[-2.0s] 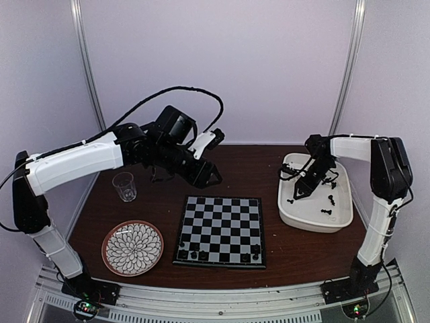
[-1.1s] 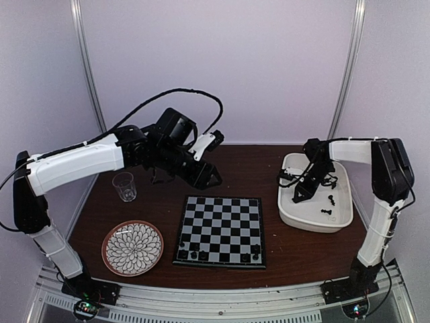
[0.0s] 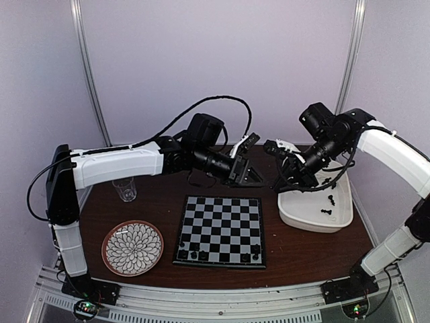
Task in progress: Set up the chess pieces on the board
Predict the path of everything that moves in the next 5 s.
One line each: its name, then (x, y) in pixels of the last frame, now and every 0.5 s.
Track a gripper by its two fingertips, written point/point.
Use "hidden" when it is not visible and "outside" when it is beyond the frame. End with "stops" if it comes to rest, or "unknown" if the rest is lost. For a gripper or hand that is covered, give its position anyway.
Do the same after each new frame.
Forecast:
black pawn: (273, 188) (273, 187) (273, 188) (273, 188) (235, 217) (209, 243) (207, 245) stops
left gripper: (264, 186)/(263, 181) (269, 186)/(269, 183) (271, 188)/(270, 184) (271, 189)/(271, 187) (234, 217)/(236, 216) (208, 244)/(211, 243) (206, 245)/(209, 244) (204, 245)/(208, 245) (204, 246)/(208, 246) stops
right gripper: (273, 186)/(275, 190) (272, 186)/(275, 190) (272, 186)/(275, 190) (273, 184)/(275, 194) (287, 179)/(287, 187) (297, 175)/(295, 182) stops

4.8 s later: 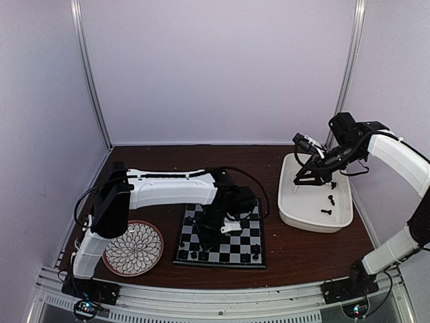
left gripper: (202, 248)/(208, 248) (198, 246)/(205, 245) (195, 246)/(202, 245) (194, 248)/(200, 247) (193, 248)/(200, 247) (193, 249)/(200, 248) (193, 247)/(199, 246) (192, 243)/(198, 242) (191, 241)/(198, 241) (193, 238)/(200, 237) (198, 227)/(206, 226)

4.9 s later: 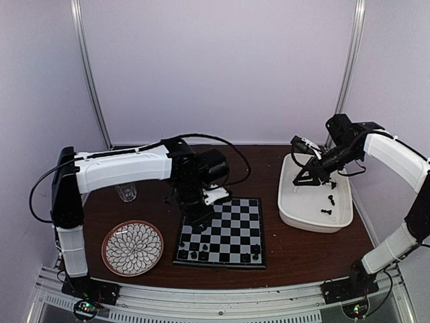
black pawn: (331, 200) (331, 200) (331, 200) (332, 201) (325, 197) (296, 156) (270, 138) hidden hidden hidden (248, 223)
left gripper: (197, 230)/(204, 229) (203, 211)/(218, 206) (200, 216)/(220, 211) (200, 216)/(221, 210) (203, 213)/(224, 207) (234, 184)/(248, 179) (260, 160)/(271, 156) (261, 138)/(271, 139) (262, 131)/(269, 133) (254, 125)/(258, 126) (229, 125)/(232, 125)
right gripper: (294, 179)/(294, 184) (316, 185)/(318, 191) (328, 192)/(332, 196) (328, 198)/(332, 199) (323, 194)/(326, 195) (293, 150)/(295, 154) (267, 126)/(268, 131) (261, 122)/(262, 126) (261, 121)/(263, 126) (266, 121)/(267, 126) (279, 134)/(280, 139)

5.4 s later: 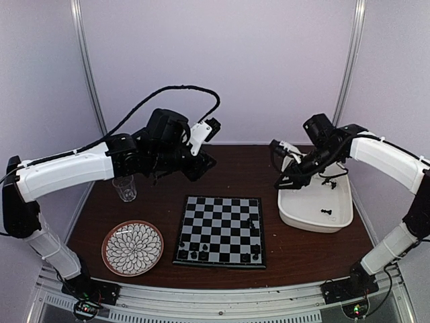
black pawn: (251, 223) (254, 223) (259, 223) (265, 223) (266, 223) (265, 223) (249, 193) (231, 163) (226, 150) (221, 140) (224, 136)
left gripper: (214, 164)/(216, 161) (204, 180)/(207, 178) (203, 183)/(206, 180) (202, 186)/(205, 183) (202, 186)/(205, 184) (202, 186)/(205, 184) (206, 175)/(213, 179) (209, 163)/(221, 175) (208, 152)/(222, 163) (207, 140)/(222, 152) (215, 133)/(226, 141)
right gripper: (275, 185)/(277, 188) (260, 222)/(265, 226) (262, 222)/(267, 225) (263, 222)/(268, 224) (263, 222)/(268, 224) (263, 222)/(267, 224) (248, 189)/(250, 192) (231, 155)/(232, 159) (227, 140)/(227, 146) (224, 128)/(223, 135) (226, 126)/(225, 133)

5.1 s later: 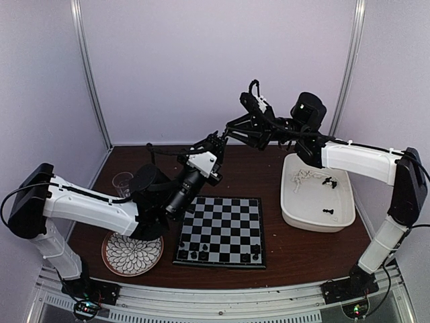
black pawn: (225, 135) (226, 134) (233, 151) (260, 214) (274, 235) (276, 247) (274, 259) (268, 261) hidden hidden (269, 241)
left gripper: (217, 131)/(227, 138) (221, 133)/(228, 137) (221, 130)/(226, 133) (211, 113)/(215, 115) (210, 149)/(213, 147) (211, 166)/(214, 164) (212, 170)/(215, 167) (205, 172)/(208, 169) (202, 173)/(204, 170) (202, 175)/(205, 172) (209, 182)/(213, 179)
right gripper: (226, 125)/(226, 133) (227, 124)/(226, 132) (235, 124)/(235, 133) (266, 122)/(265, 134) (280, 161)/(279, 167) (285, 218)/(287, 222) (281, 254)/(285, 258) (266, 259)/(270, 263) (264, 260)/(267, 264) (267, 252)/(269, 255) (268, 238)/(271, 241)

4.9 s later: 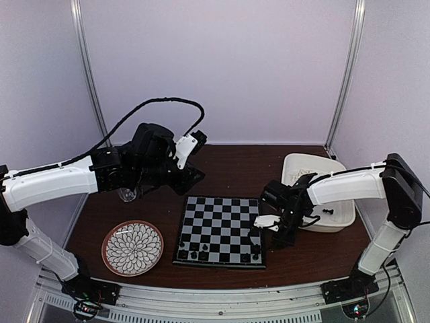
black pawn: (272, 248) (261, 222) (257, 220) (254, 218) (251, 217) (252, 214) (252, 212) (253, 210) (255, 207) stops
left gripper: (203, 178)/(206, 175) (226, 194)/(233, 191) (234, 201)/(240, 196) (242, 207)/(246, 202) (247, 209)/(250, 204) (251, 206)/(254, 202) (252, 204)/(255, 200) stops
right gripper: (271, 245)/(274, 248) (260, 218)/(263, 223) (256, 217)/(259, 221) (252, 215)/(254, 220) (249, 214)/(252, 219) (250, 211)/(253, 216) (251, 209)/(254, 214) (252, 208)/(255, 212) (253, 205)/(256, 210) stops

